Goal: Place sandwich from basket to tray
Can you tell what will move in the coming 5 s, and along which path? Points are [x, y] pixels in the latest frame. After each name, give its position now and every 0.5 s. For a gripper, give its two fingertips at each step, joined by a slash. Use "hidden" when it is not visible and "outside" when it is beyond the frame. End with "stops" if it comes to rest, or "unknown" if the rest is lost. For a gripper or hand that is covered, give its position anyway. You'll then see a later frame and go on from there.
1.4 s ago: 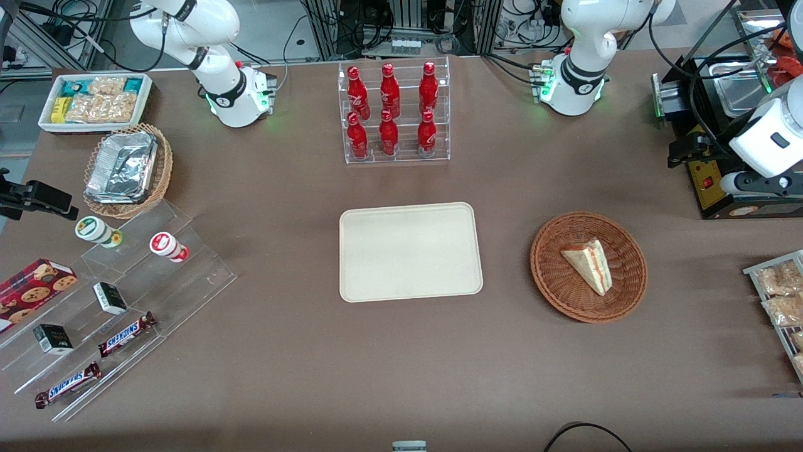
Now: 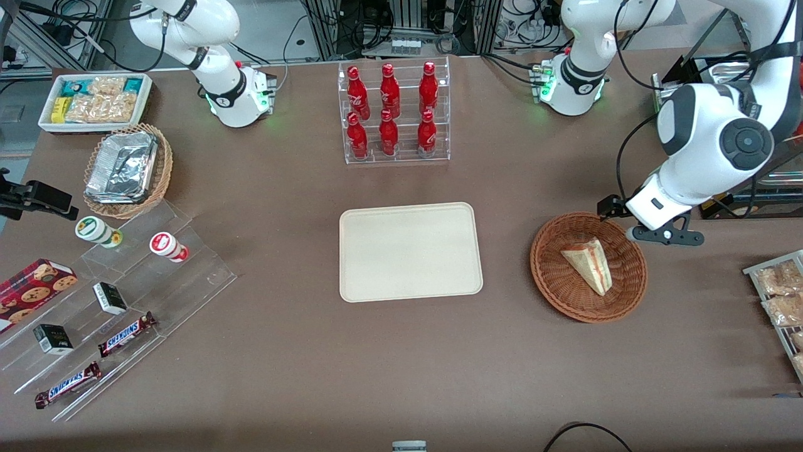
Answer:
triangular sandwich: [588, 265] [588, 265] [588, 265] [588, 265] [588, 265] [590, 263] [581, 257] [534, 252] [475, 251] [430, 253] [417, 254]
gripper: [604, 218]/[644, 222] [600, 232]/[635, 221] [586, 249]/[612, 228] [583, 258]/[606, 236] [577, 262]/[599, 241] [582, 256]/[591, 249] [586, 243]/[591, 239] [536, 231]/[541, 229] [466, 229]/[472, 227] [418, 235]/[423, 233] [411, 239]/[416, 237]

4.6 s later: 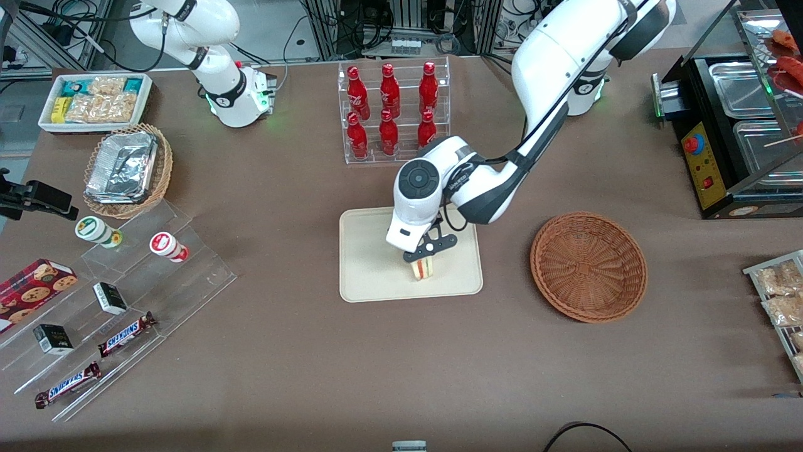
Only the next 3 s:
gripper: [412, 237]/[417, 235] [411, 239]/[416, 237] [404, 242]/[421, 234] [402, 237]/[435, 222] [436, 230]/[475, 221] [501, 237]/[543, 233] [555, 210]/[601, 214]

